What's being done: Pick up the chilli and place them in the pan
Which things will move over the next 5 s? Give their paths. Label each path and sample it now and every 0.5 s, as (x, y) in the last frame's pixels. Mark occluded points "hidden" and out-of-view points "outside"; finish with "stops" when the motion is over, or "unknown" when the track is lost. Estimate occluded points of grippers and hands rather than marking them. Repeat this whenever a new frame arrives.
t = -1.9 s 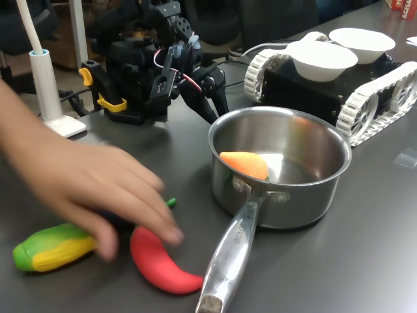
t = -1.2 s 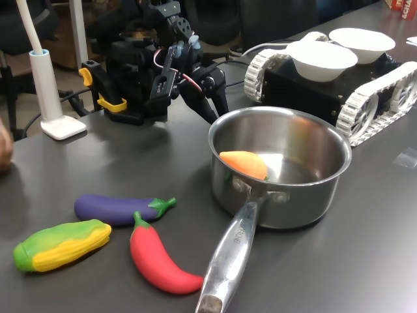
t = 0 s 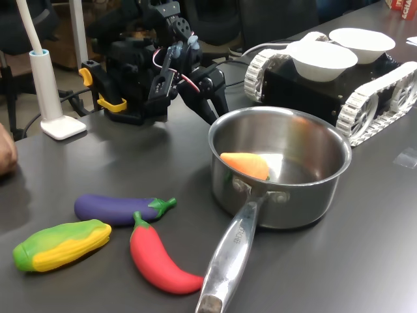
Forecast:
robot's right gripper: (228, 124) (226, 125) (225, 125) (224, 110) (226, 85) (215, 49) (185, 44) (166, 56) (136, 79) (122, 97) (127, 123)

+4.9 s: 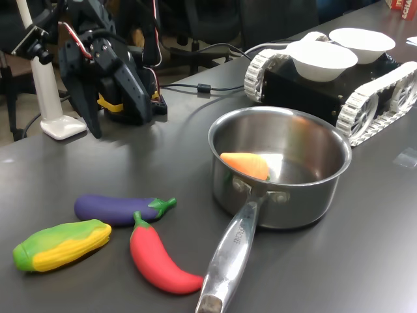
red chilli pepper: (159, 260) (159, 260) (159, 260) (159, 260) (159, 261) (166, 244) (181, 209) (224, 120) (251, 47) (255, 58) (257, 105)
robot's right gripper: (126, 114) (140, 165) (154, 193) (158, 227) (146, 247) (146, 242) (175, 194) (228, 122) (256, 25) (268, 47) (266, 101)

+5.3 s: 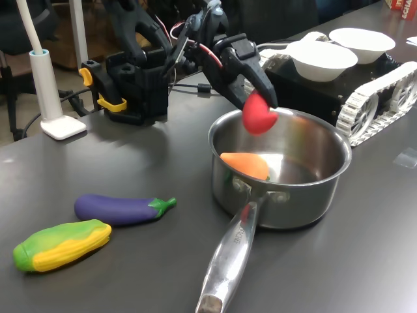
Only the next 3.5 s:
red chilli pepper: (258, 115) (315, 163) (300, 164) (290, 168) (288, 168) stops
orange toy carrot: (248, 166) (255, 171) stops
robot's right gripper: (272, 102) (271, 92) (267, 44) (231, 10) (224, 23) (225, 56) (221, 120) (226, 126)

